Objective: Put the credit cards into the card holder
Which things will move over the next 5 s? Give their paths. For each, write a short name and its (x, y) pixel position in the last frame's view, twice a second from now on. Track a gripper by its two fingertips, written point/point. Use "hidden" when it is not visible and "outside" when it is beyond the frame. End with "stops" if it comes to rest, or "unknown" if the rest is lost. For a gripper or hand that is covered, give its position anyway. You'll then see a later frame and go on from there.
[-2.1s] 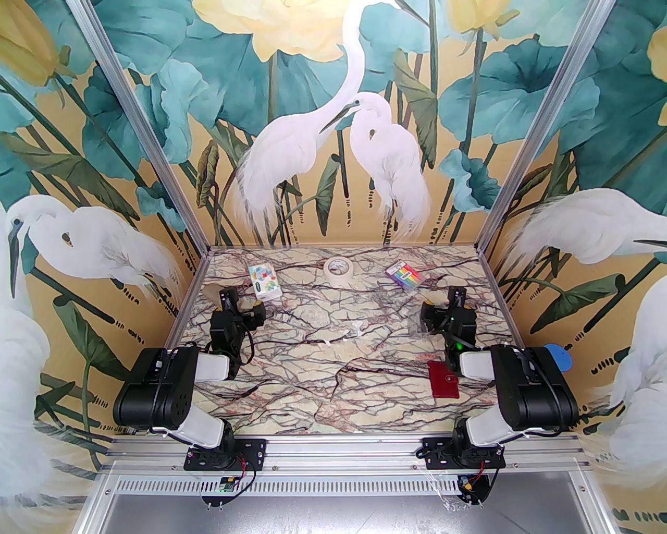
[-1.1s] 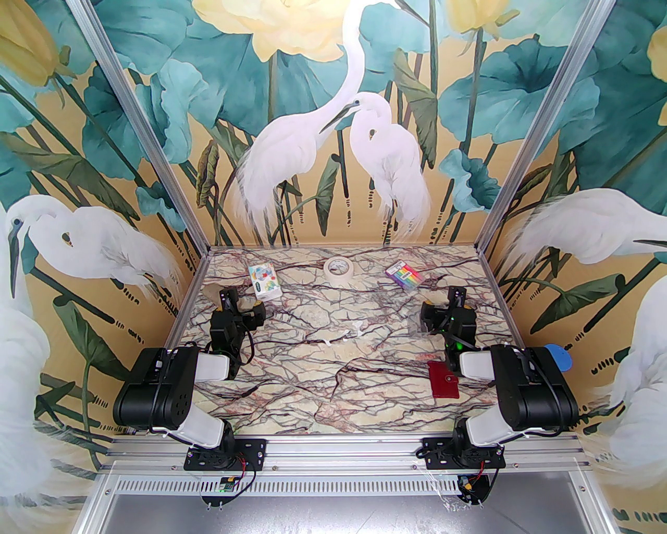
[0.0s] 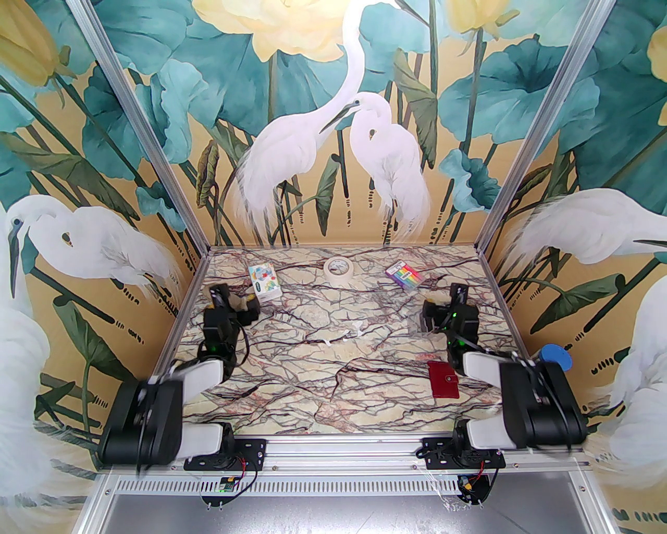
red card holder wallet: (443, 380) (443, 380) (443, 380) (443, 380) (443, 380) (444, 380) (434, 377) (417, 373) (384, 369) (329, 365) (327, 367)
left gripper: (253, 299)/(254, 312) (239, 282)/(243, 294) (256, 313)/(260, 324) (260, 323)/(263, 335) (257, 324)/(261, 336) (256, 325)/(259, 336) (256, 325)/(259, 337) (256, 325)/(259, 336) (257, 324)/(260, 336) (257, 323)/(261, 335) (265, 322)/(268, 333)
right gripper: (427, 315)/(428, 302) (439, 311)/(443, 300) (428, 356)/(437, 349) (427, 364)/(451, 387) (423, 365)/(451, 375) (426, 372)/(450, 377) (419, 372)/(440, 375) (404, 368)/(426, 370) (372, 365)/(394, 366) (316, 364)/(338, 364) (311, 360)/(335, 360)

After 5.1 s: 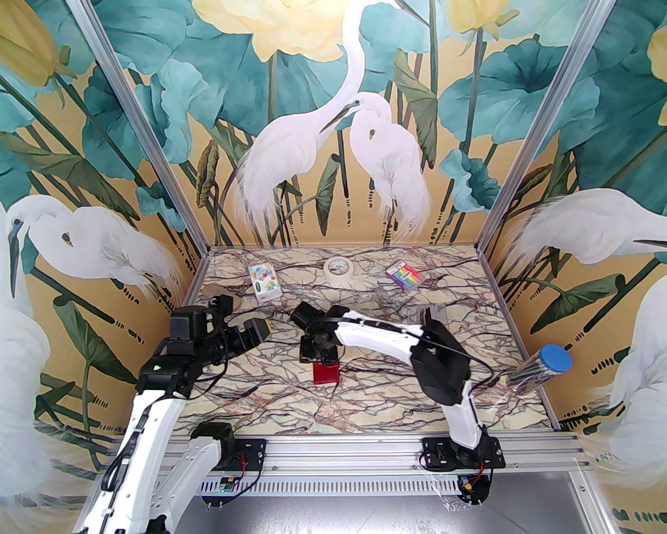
left gripper: (267, 321)/(270, 333) (292, 347)/(293, 357) (304, 358)/(304, 368) (306, 358)/(306, 368) (309, 358)/(308, 368) (312, 358)/(310, 368) stops
right gripper: (310, 359)/(335, 359) (326, 351)/(347, 354) (331, 351)/(350, 353) (329, 355)/(348, 356) (332, 359)/(348, 360) (328, 358)/(345, 361) (325, 359)/(342, 362) (325, 363)/(340, 365) stops

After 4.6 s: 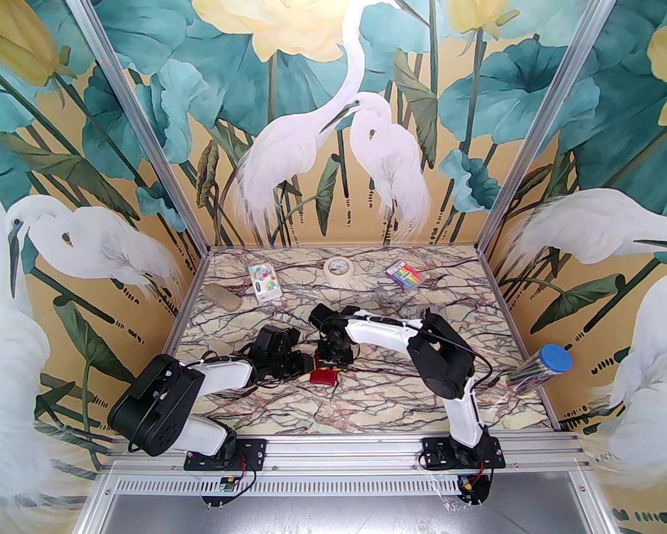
red card holder wallet: (325, 367) (325, 367) (325, 367) (325, 367) (326, 367) (326, 366) (327, 367) (328, 367) (325, 375) (321, 384) (324, 383)
left gripper: (315, 362)/(314, 369) (315, 362)/(314, 369) (315, 362)/(314, 369) (315, 362)/(314, 369) (315, 362)/(314, 369) (315, 362)/(314, 369) (316, 361)/(315, 369) (307, 352)/(307, 361) (299, 351)/(300, 360) (295, 353)/(296, 362) (301, 357)/(302, 365)
right gripper: (323, 365)/(339, 367) (324, 366)/(339, 367) (327, 366)/(339, 367) (329, 366)/(339, 367) (332, 366)/(340, 367) (334, 365)/(341, 366) (340, 364)/(345, 365) (340, 362)/(345, 363) (333, 366)/(339, 367) (328, 369)/(334, 370) (338, 369)/(344, 369)

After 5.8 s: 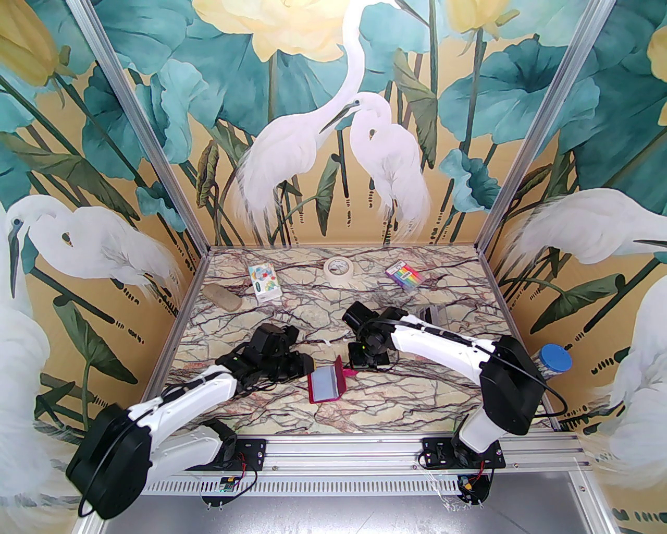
right gripper: (353, 368)/(360, 368) (360, 372)/(366, 372) (361, 374)/(367, 374) (355, 369)/(361, 369) (346, 359)/(352, 359) (350, 374)/(356, 374) (351, 378)/(357, 378) (350, 372)/(356, 372) (364, 356)/(372, 359) (404, 339)/(416, 348) (444, 322)/(460, 338)

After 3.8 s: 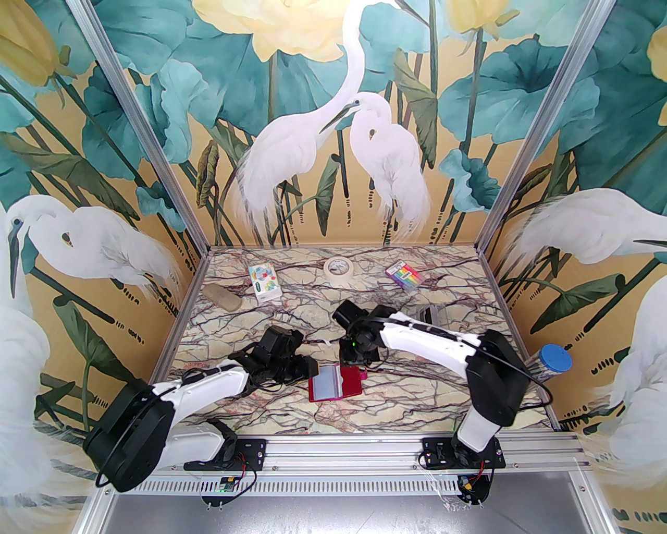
clear plastic stand with cards: (428, 319) (428, 319) (428, 319) (428, 319) (428, 319) (428, 319) (411, 315) (378, 311) (346, 308) stops
right gripper: (348, 363)/(354, 363) (388, 346)/(398, 353) (428, 329)/(442, 342) (444, 319)/(459, 332) (444, 314)/(457, 324) (443, 318)/(454, 325) (428, 315)/(437, 321) (395, 309)/(402, 314) (361, 302)/(368, 308) stops

